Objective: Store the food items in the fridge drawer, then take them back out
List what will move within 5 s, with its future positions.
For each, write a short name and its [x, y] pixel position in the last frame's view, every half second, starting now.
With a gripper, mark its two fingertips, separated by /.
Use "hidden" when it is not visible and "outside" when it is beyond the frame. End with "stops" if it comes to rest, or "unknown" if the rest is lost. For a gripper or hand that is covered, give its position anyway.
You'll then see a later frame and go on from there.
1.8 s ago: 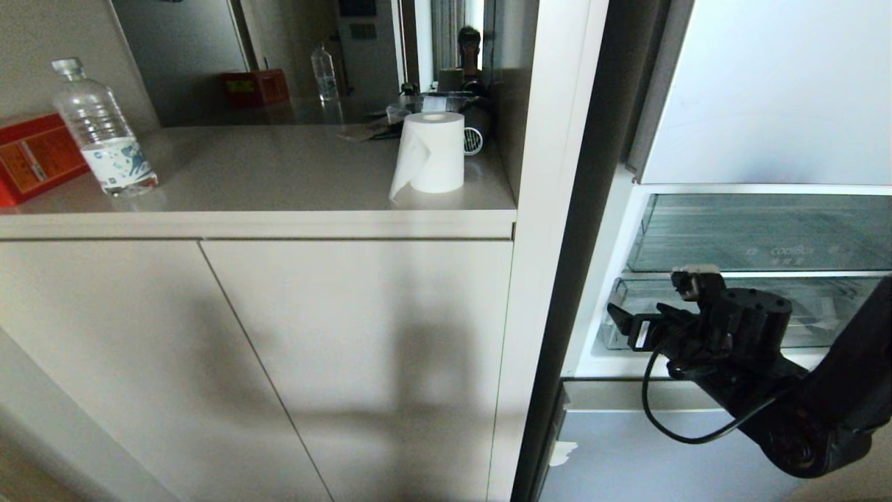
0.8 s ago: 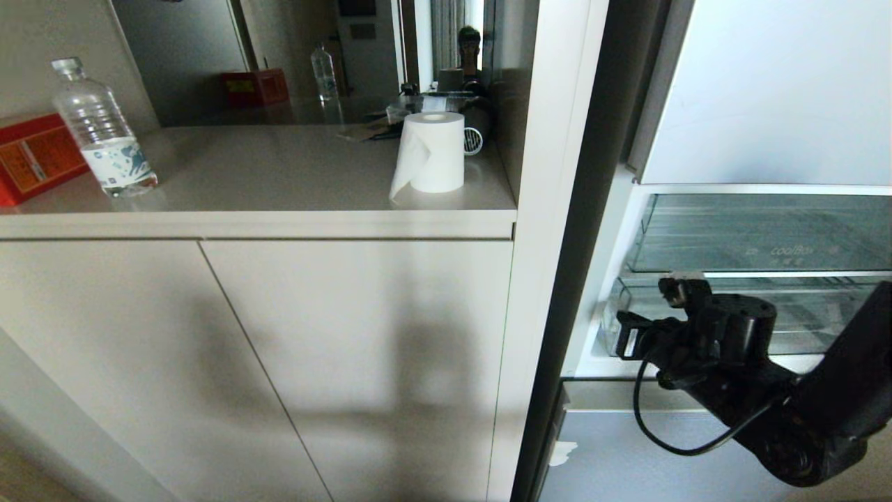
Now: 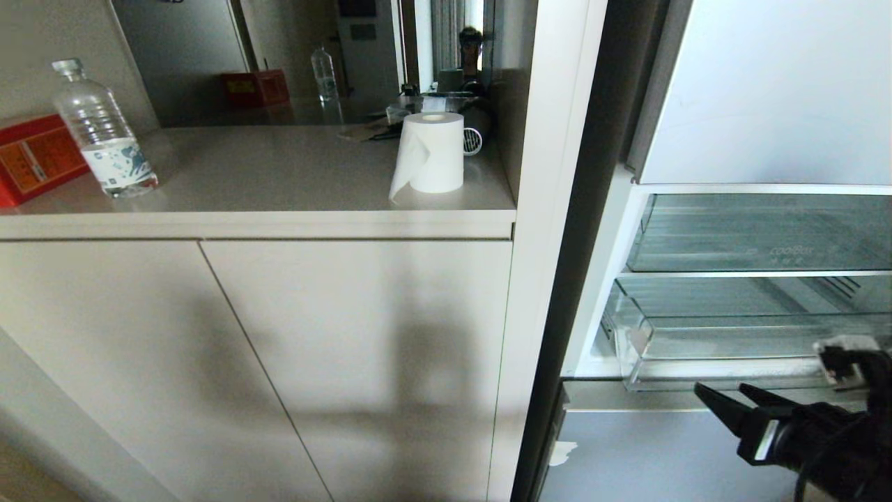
clear plastic fridge drawer: [761, 333] [761, 333] [761, 333] [761, 333] [761, 333] [764, 345] [766, 352] [769, 361] [776, 381] stops
robot's right gripper: [706, 383]/[749, 382] [741, 352]/[810, 353] [704, 310]/[778, 314] [685, 292]/[756, 299] [670, 293]/[735, 298] [692, 312]/[761, 316] [729, 333]/[807, 333] [747, 341]/[829, 342] [788, 382]/[881, 380] [816, 412]/outside [827, 332]/outside

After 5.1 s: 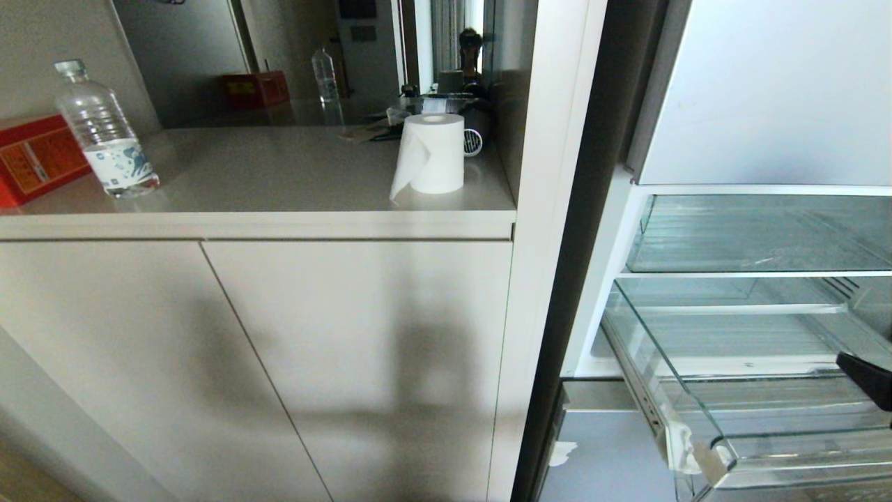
clear plastic fridge drawer: [778, 388] [778, 388] [778, 388] [712, 366] [647, 344] [517, 332] [400, 338] [335, 342] stops
robot's right gripper: [850, 348]/outside outside outside outside outside outside outside outside outside outside outside

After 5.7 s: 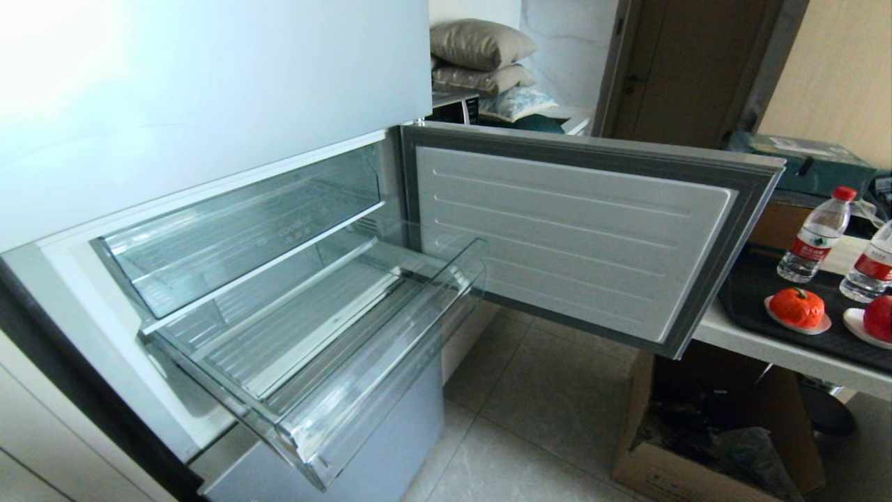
clear plastic fridge drawer: [332, 343] [332, 343] [332, 343] [332, 343] [332, 343] [332, 343] [332, 343] [332, 343] [332, 343] [332, 343] [369, 342]
red apple: [885, 319] [885, 319] [885, 319] [885, 319] [885, 319] [883, 314] hidden hidden [881, 417] [878, 501] [887, 501]
robot's right gripper: outside outside [886, 291]/outside [875, 287]/outside [866, 290]/outside [869, 295]/outside outside outside [888, 457]/outside outside outside

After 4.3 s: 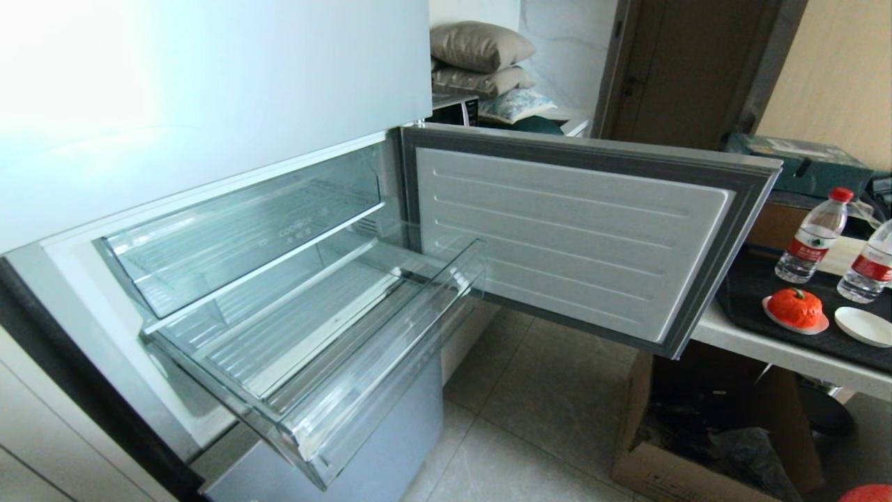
clear plastic fridge drawer: [332, 343] [332, 343] [419, 341] [513, 339] [606, 337] [652, 348] [697, 359] [728, 367] stops
red apple: [871, 501] [885, 501] [887, 501] [887, 501] [888, 501] [864, 437] [841, 374] [802, 330] [731, 324] [691, 331] [685, 347]
robot's right gripper: outside outside outside outside outside outside outside [751, 289]/[802, 288] [692, 297]/[734, 298] [677, 311]/[729, 314] [762, 283]/[799, 286]

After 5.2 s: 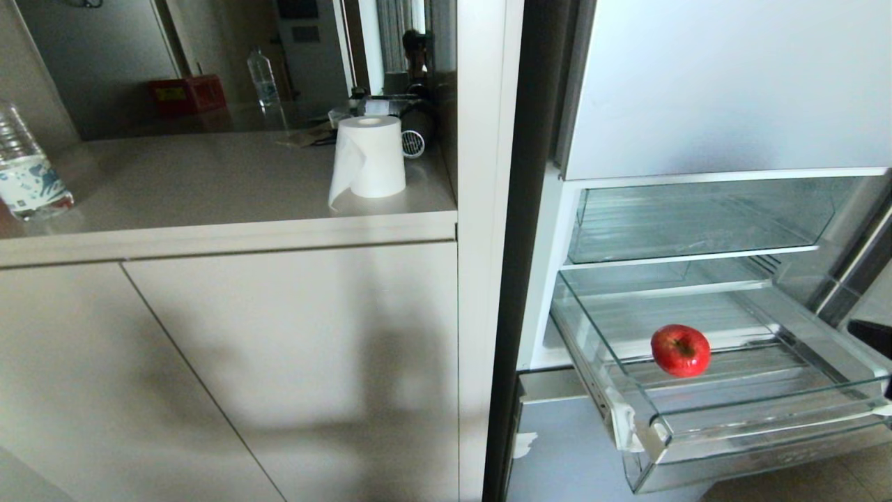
clear plastic fridge drawer: [728, 367] [728, 367] [691, 359] [562, 334] [450, 330] [377, 335] stops
red apple: [680, 350] [685, 349] [656, 339] [535, 313] [439, 313] [371, 319] stops
robot's right gripper: [859, 318]/[862, 318] outside outside outside outside outside outside outside outside outside [865, 309]/outside

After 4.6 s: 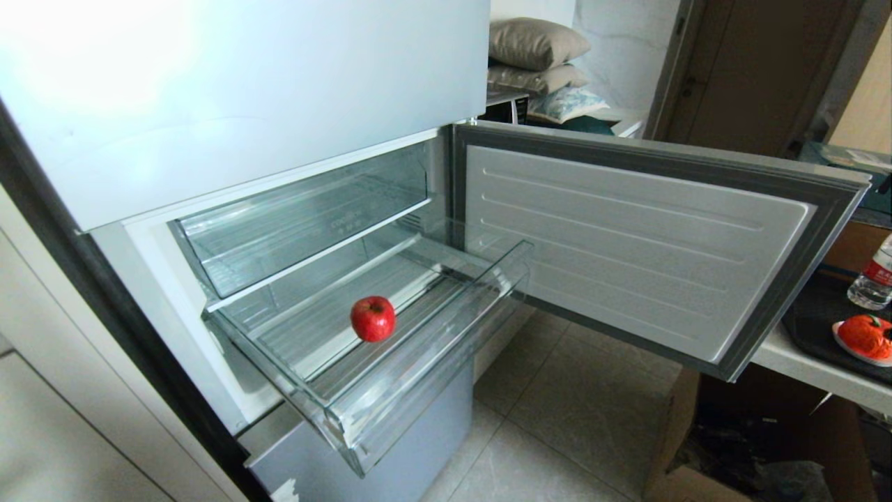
clear plastic fridge drawer: [379, 335] [379, 335] [379, 335] [379, 335] [379, 335] [379, 335] [379, 335] [379, 335] [379, 335] [379, 335] [417, 332]
red apple: [374, 319] [374, 319] [374, 319] [374, 319] [374, 319] [374, 319] [374, 319] [374, 319] [374, 319] [374, 319] [408, 315]
orange tangerine: [866, 336] [866, 336] [866, 336] [864, 335] [862, 334] [873, 321] hidden hidden [876, 498] stops
robot's right gripper: outside [862, 308]/outside [847, 301]/outside [841, 307]/outside [840, 311]/outside [864, 298]/outside outside outside outside outside outside

